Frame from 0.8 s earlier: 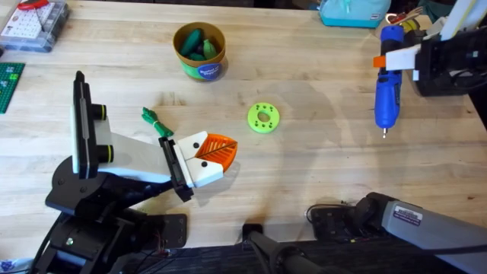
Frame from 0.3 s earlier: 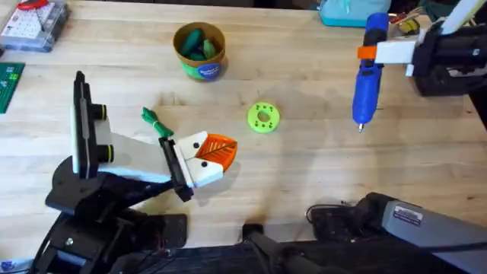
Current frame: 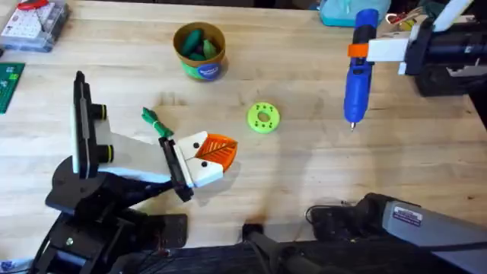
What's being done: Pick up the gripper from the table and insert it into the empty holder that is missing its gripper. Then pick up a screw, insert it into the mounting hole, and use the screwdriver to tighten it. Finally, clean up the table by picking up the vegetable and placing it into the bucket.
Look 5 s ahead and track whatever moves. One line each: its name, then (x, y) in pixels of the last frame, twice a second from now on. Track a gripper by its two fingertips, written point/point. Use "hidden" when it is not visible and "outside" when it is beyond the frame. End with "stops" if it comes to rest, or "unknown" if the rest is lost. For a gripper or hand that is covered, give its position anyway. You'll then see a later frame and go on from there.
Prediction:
blue electric screwdriver: (361, 67) (399, 50) (399, 53) (369, 51) (295, 48) (239, 54) (216, 60) (210, 62) (205, 65) (196, 74) (192, 72)
robot's right gripper: (353, 47)/(353, 47) (400, 15)/(400, 14) (416, 27)/(417, 26) (368, 23)/(369, 23) (289, 10)/(290, 10) outside (195, 15)/(196, 15) (192, 29)/(193, 28) (184, 37)/(185, 36) (174, 54)/(174, 53) (172, 47)/(172, 46)

